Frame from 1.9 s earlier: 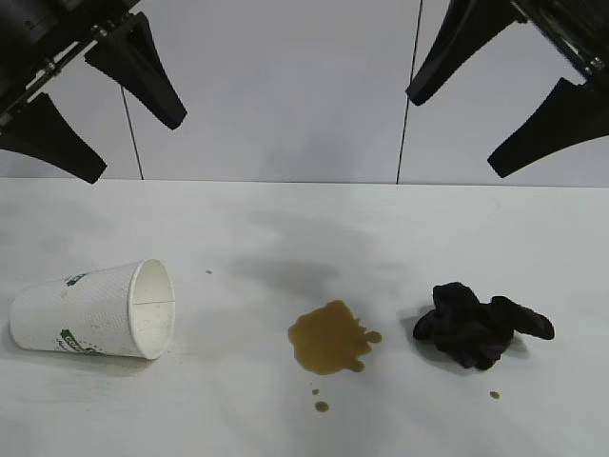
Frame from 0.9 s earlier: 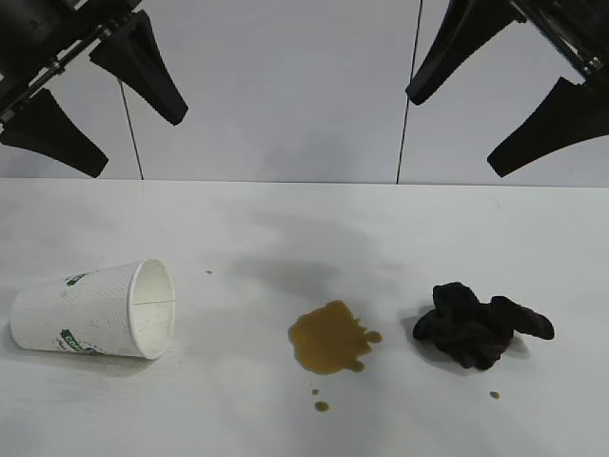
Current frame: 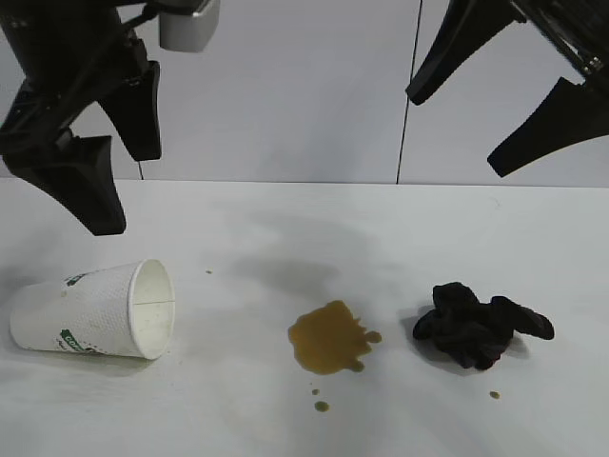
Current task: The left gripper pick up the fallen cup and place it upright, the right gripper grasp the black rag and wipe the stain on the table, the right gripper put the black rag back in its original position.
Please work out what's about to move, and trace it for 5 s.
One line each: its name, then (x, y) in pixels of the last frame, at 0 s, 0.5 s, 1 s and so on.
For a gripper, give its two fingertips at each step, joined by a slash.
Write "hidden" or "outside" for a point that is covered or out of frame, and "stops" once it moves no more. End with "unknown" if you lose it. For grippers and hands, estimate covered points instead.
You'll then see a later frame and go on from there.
white paper coffee cup: (96, 310) (96, 310) (96, 310) (98, 305) (99, 303) (187, 233) (175, 179) (154, 219) (148, 246) (133, 254) (130, 257)
robot's left gripper: (140, 181)/(107, 229) (122, 210)/(91, 266) (137, 281)/(105, 335) (158, 287)/(129, 341) (156, 290)/(134, 334) (232, 216)/(223, 261) (200, 138)/(206, 165) (148, 159)/(157, 190) (162, 211)/(168, 242) (157, 212)/(166, 248) (140, 229)/(142, 272)

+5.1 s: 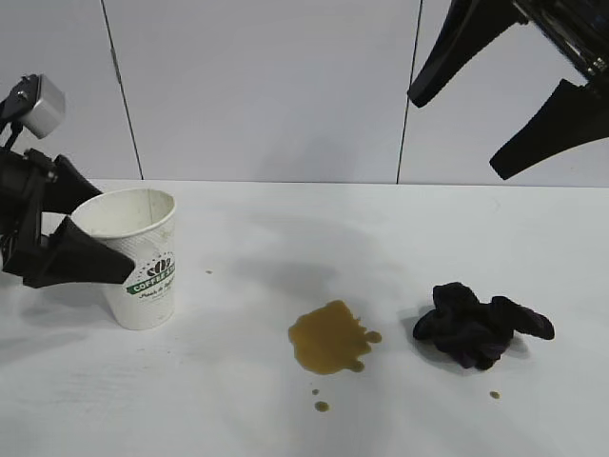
black rag: (478, 325) (478, 325) (478, 325) (478, 325) (478, 325) (478, 325) (478, 325) (478, 325) (478, 325) (467, 325) (377, 259)
robot's left gripper: (130, 238)/(132, 280) outside/(12, 257) outside stops
robot's right gripper: (431, 121)/(483, 163) (432, 121)/(483, 163) (431, 119)/(482, 161) (431, 119)/(482, 161) (434, 124)/(486, 166) (458, 147)/(511, 182) (476, 163)/(526, 188) (531, 255)/(581, 258) (472, 303)/(520, 296) (472, 332)/(496, 328) (425, 248)/(429, 248)

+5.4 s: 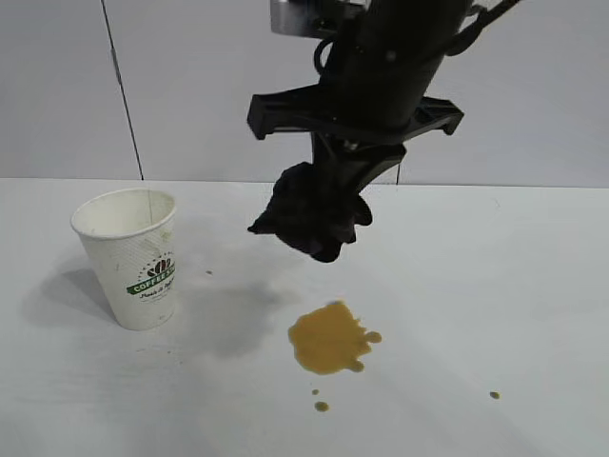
black rag: (311, 211) (283, 321) (312, 375) (292, 347) (288, 324) (324, 309) (344, 366) (357, 365) (370, 358) (394, 305) (426, 331)
robot's right gripper: (327, 202)/(331, 202) (283, 335)/(287, 334) (324, 367)/(328, 365) (311, 346)/(315, 344) (302, 324)/(305, 323) (339, 313)/(343, 312) (362, 373)/(365, 371) (359, 304)/(362, 303) (378, 346)/(381, 345) (394, 300)/(397, 298) (436, 335)/(439, 334)

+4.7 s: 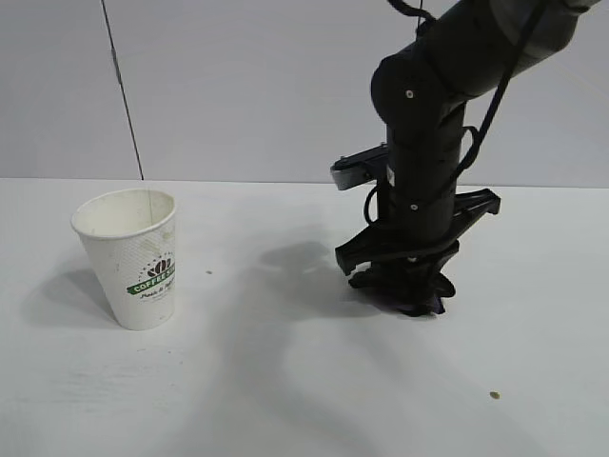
black rag: (403, 283) (438, 359) (356, 316) (383, 307) (372, 308) stops
robot's right gripper: (419, 290)/(423, 289) (455, 361)/(458, 360) (366, 317)/(370, 317) (399, 314)/(404, 313) (399, 302)/(447, 292) (536, 181)/(587, 179) outside stops

